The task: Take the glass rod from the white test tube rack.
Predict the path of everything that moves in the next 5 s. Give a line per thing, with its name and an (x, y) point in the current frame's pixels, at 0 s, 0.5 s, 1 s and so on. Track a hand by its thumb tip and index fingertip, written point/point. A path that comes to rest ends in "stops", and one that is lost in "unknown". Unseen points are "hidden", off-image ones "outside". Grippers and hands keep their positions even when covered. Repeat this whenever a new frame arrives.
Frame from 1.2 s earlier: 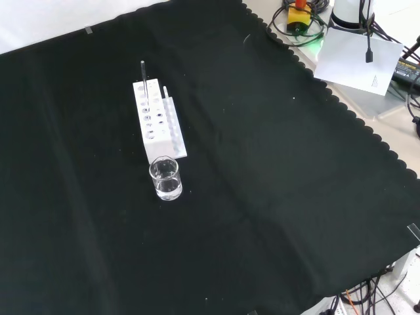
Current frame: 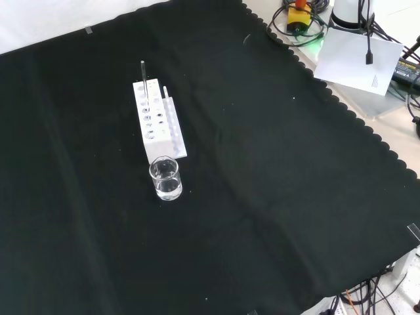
white robot hand: outside (186, 5)/(136, 0) (177, 19)/(129, 12) (167, 37)/(121, 31) (161, 50)/(117, 47) (160, 61)/(120, 61) (159, 68)/(123, 72) (154, 70)/(121, 75) (152, 72)/(132, 77) (150, 71)/(140, 75) (151, 63)/(140, 66)

